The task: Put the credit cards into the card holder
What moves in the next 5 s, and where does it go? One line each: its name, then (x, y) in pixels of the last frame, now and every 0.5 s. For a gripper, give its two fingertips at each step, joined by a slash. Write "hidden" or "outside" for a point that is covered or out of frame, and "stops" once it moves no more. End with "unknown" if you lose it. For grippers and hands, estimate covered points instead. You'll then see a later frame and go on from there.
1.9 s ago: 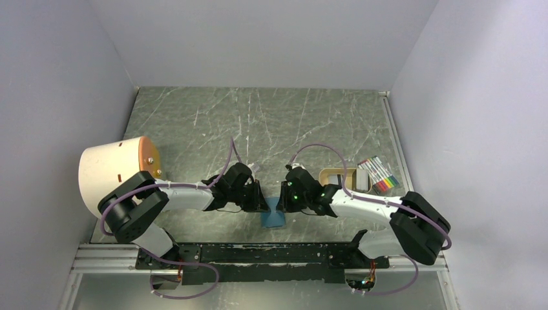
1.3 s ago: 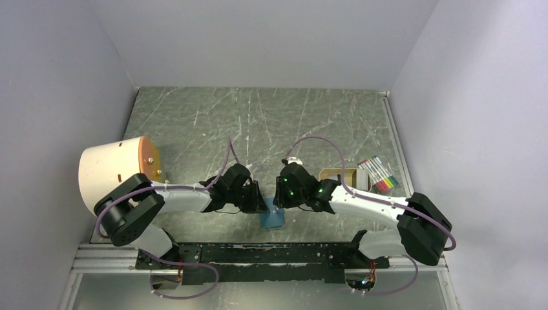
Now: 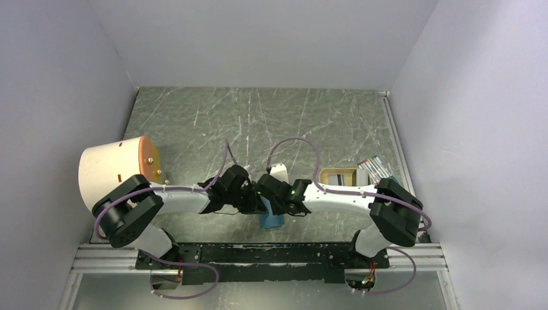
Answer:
robot's right gripper: (276, 208)/(280, 207) (278, 207)/(280, 206) (277, 206)/(280, 205) (277, 205)/(277, 205) (274, 208)/(274, 208) (274, 208)/(274, 208) (273, 209)/(273, 209) (272, 210)/(272, 210) (272, 211)/(272, 211) stops

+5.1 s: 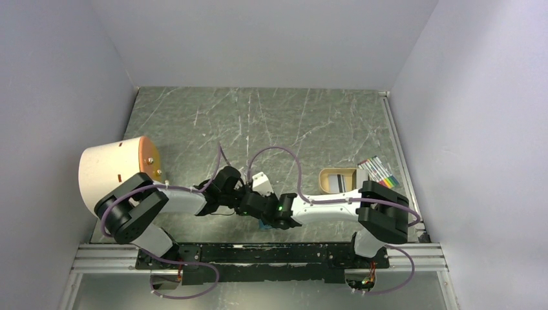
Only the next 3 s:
robot's left gripper: (264, 213)/(265, 212) (258, 195)/(264, 193) (226, 158)/(245, 159) (214, 168)/(231, 171) (214, 169)/(231, 171) (215, 169)/(232, 172) (218, 160)/(238, 163)
robot's right gripper: (266, 213)/(269, 212) (260, 201)/(278, 196) (280, 177)/(305, 175) (303, 167)/(326, 168) (303, 168)/(326, 170) (300, 169)/(323, 170) (302, 160)/(326, 160)

